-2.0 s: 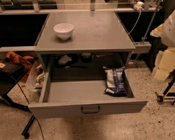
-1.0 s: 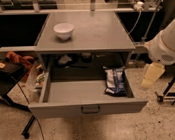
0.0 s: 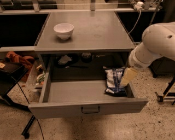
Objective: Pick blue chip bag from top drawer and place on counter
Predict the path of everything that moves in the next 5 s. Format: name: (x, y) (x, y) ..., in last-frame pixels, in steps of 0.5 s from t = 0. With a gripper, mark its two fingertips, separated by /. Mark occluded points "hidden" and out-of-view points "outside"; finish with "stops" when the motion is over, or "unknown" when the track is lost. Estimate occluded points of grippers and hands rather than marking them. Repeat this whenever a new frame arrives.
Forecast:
blue chip bag: (115, 81) (115, 81) (115, 81) (115, 81) (115, 81) (115, 82) (114, 83) (114, 84) (113, 84) (113, 84) (113, 80)
robot gripper: (122, 86)/(129, 55) (118, 88)/(124, 61) (115, 90)/(121, 63) (114, 91)/(119, 64) (114, 93)/(118, 64) (112, 94)/(115, 67) (109, 94)/(110, 71) (108, 92)/(108, 74) (107, 90)/(107, 75) (107, 89)/(107, 74) (108, 85)/(107, 71)

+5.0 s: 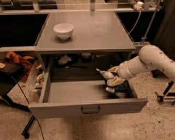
blue chip bag: (113, 80) (111, 73) (111, 64) (109, 54) (107, 43) (103, 35) (100, 30) (100, 30) (101, 29) (101, 32) (102, 33)
robot gripper: (108, 85)/(107, 71) (107, 79)/(106, 64) (107, 70)/(106, 54) (105, 60)/(105, 43) (102, 49)/(101, 33) (97, 40)/(98, 25) (94, 34)/(96, 19) (94, 32)/(97, 18) (95, 30)/(98, 17) (95, 35)/(101, 16) (97, 35)/(104, 12)

